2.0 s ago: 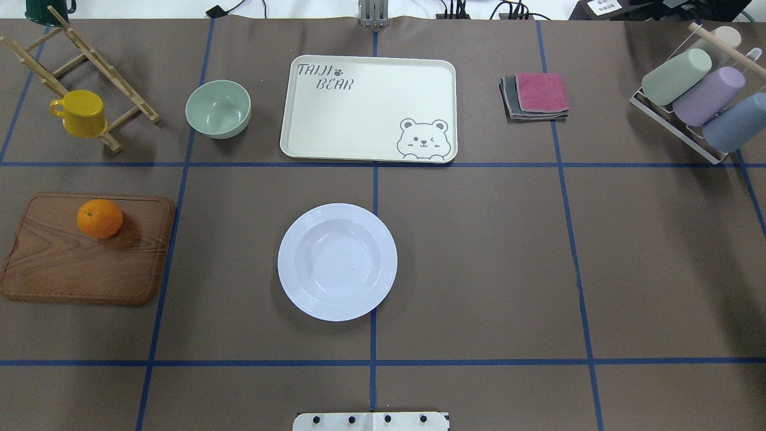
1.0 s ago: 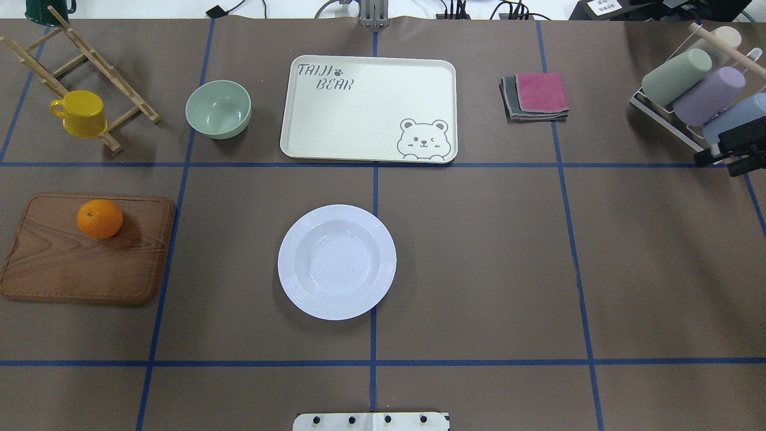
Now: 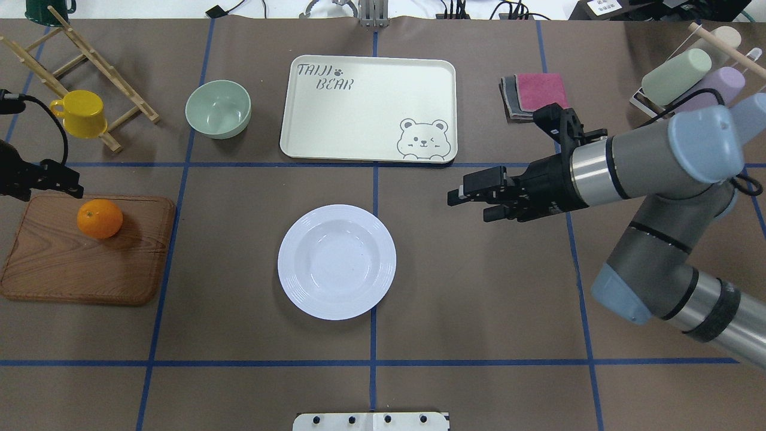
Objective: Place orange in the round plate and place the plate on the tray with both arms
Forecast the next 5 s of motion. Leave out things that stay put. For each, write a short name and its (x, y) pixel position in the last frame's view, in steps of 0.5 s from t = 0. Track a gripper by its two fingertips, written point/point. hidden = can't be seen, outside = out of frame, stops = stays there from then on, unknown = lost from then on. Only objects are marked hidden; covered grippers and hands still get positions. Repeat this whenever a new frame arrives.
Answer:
orange: (99, 218) (99, 218) (99, 218) (99, 218) (101, 218) (112, 215) (155, 210) (241, 219) (292, 240) (317, 256) (323, 257)
robot's left gripper: (27, 195)/(77, 193) (51, 197)/(99, 195) (65, 199)/(111, 196) (77, 207)/(121, 204) (83, 213)/(124, 209) (92, 212)/(127, 209) (138, 204)/(173, 198) (227, 214)/(263, 204) (277, 242)/(313, 232) (300, 253)/(335, 243) (295, 245)/(339, 233)
robot's right gripper: (450, 200)/(483, 215) (420, 215)/(452, 231) (418, 219)/(450, 235) (418, 220)/(450, 236) (418, 220)/(450, 236) (416, 217)/(449, 233) (399, 208)/(428, 223) (377, 221)/(405, 235) (376, 241)/(405, 253) (373, 251)/(402, 262) (366, 252)/(396, 263)

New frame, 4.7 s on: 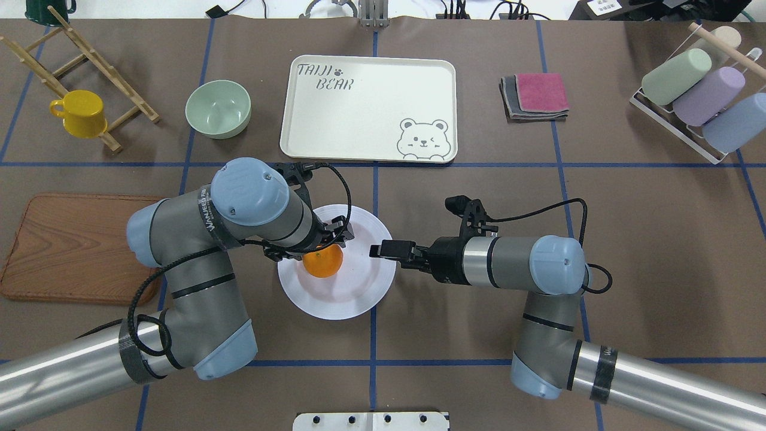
orange: (322, 257) (324, 257) (317, 255) (299, 251) (286, 237) (301, 150) (330, 85) (348, 86) (357, 87) (361, 90) (361, 95)
white round plate: (336, 261) (336, 261) (326, 259) (316, 254) (308, 241) (319, 160) (344, 97) (357, 95) (363, 99) (367, 104) (369, 107)
robot's left gripper: (301, 252)/(338, 241) (290, 238)/(333, 225) (251, 219)/(296, 207) (197, 190)/(244, 180) (177, 183)/(224, 172) (115, 161)/(162, 159) (76, 149)/(124, 153) (71, 149)/(119, 154) (69, 151)/(117, 155) (64, 148)/(112, 153) (43, 148)/(91, 155)
robot's right gripper: (370, 252)/(400, 263) (361, 253)/(391, 264) (354, 252)/(375, 260) (357, 244)/(359, 245) (353, 238)/(354, 238) (353, 169)/(354, 170) (378, 108)/(379, 109) (381, 111)/(381, 113) (387, 120)/(388, 121) (390, 123)/(413, 140) (478, 118)/(526, 120)

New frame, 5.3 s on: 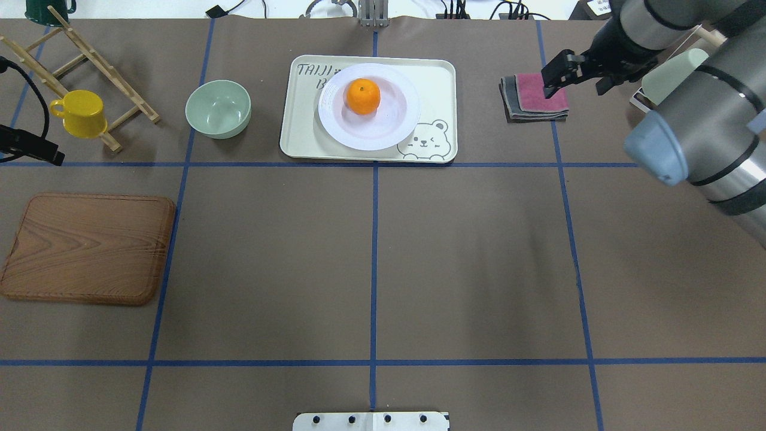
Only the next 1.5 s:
robot's left gripper: (8, 148)/(57, 160) outside outside outside
robot's right gripper: (548, 97)/(597, 94) (680, 103)/(730, 95) outside outside

